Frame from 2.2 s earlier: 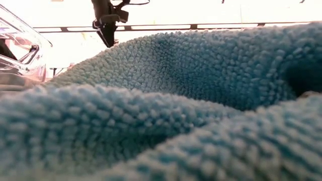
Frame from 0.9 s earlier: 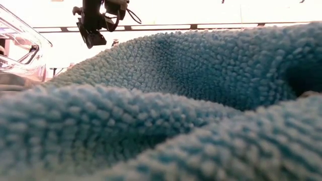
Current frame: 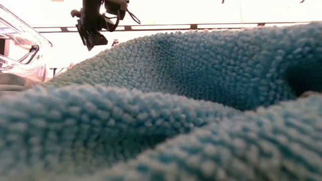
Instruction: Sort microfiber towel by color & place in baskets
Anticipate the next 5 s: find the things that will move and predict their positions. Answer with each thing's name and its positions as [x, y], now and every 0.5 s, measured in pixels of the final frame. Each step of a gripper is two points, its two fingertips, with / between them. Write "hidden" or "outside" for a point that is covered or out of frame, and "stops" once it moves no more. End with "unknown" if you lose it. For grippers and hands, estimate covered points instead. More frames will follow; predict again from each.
left gripper: [89, 51]/[107, 44] [89, 52]/[108, 44] [89, 52]/[108, 44] [93, 53]/[109, 46] [97, 58]/[112, 52] [96, 65]/[112, 61] [90, 76]/[105, 74] [89, 81]/[104, 79] [93, 81]/[107, 79] [87, 89]/[100, 87] [82, 94]/[96, 92]

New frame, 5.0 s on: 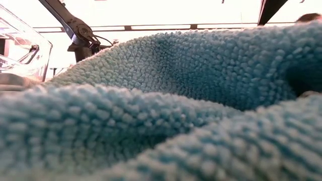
teal microfiber towel: hidden hidden hidden hidden hidden [112, 51] [93, 40] [60, 21] [28, 2] [6, 33] [2, 49]
left gripper: [82, 94]/[96, 92] [83, 95]/[93, 94] [84, 97]/[91, 95] [85, 98]/[88, 97] [95, 74]/[99, 73] [105, 50]/[110, 50] outside outside outside outside outside

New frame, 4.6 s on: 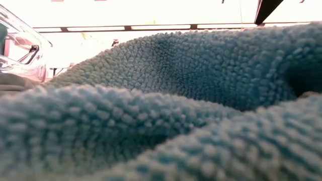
teal microfiber towel: [2, 39] [3, 51] [2, 48] [4, 53] [7, 60] [8, 63] stops
left gripper: outside outside outside outside [0, 40]/[4, 41] [2, 41]/[12, 42] [34, 44]/[42, 44] [59, 49]/[64, 48] [51, 54]/[57, 53] [22, 65]/[33, 63] [6, 79]/[21, 77]
right gripper: [255, 24]/[260, 25] [254, 25]/[258, 26] [251, 29]/[256, 29] [250, 28]/[255, 29] [249, 28]/[254, 29] [249, 28]/[254, 29] [250, 28]/[255, 28] [251, 27]/[256, 28] [253, 28]/[258, 28] [256, 29]/[261, 29] [256, 29]/[261, 29]

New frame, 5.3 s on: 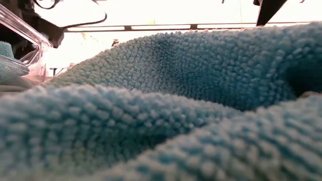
beige microfiber towel: [16, 84] [16, 84] [16, 84] [42, 72] [74, 57] [111, 42] [155, 33] [157, 33] [159, 32] [170, 29] [207, 25]
left gripper: [5, 81]/[20, 79] [5, 82]/[16, 81] [6, 83]/[12, 83] outside outside outside outside outside outside outside outside

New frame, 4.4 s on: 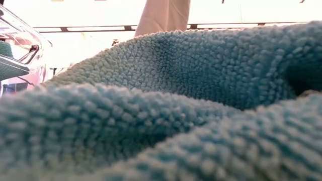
beige microfiber towel: [163, 30] [199, 26] [236, 22] [246, 20] [251, 19] [270, 18] [284, 18] [295, 18] hidden hidden [303, 29]
right gripper: outside outside outside outside outside outside outside outside [308, 6]/[318, 6] [310, 13]/[319, 14] [300, 18]/[307, 19]

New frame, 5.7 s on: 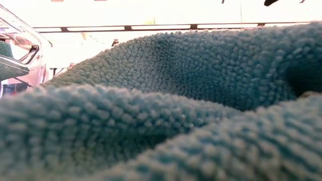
right gripper: [265, 5]/[268, 6] [225, 31]/[232, 32] [197, 43]/[207, 44] [192, 51]/[208, 52] [194, 58]/[215, 58] [189, 73]/[209, 73] [185, 82]/[203, 82] [186, 93]/[198, 93] [187, 93]/[192, 93] outside outside

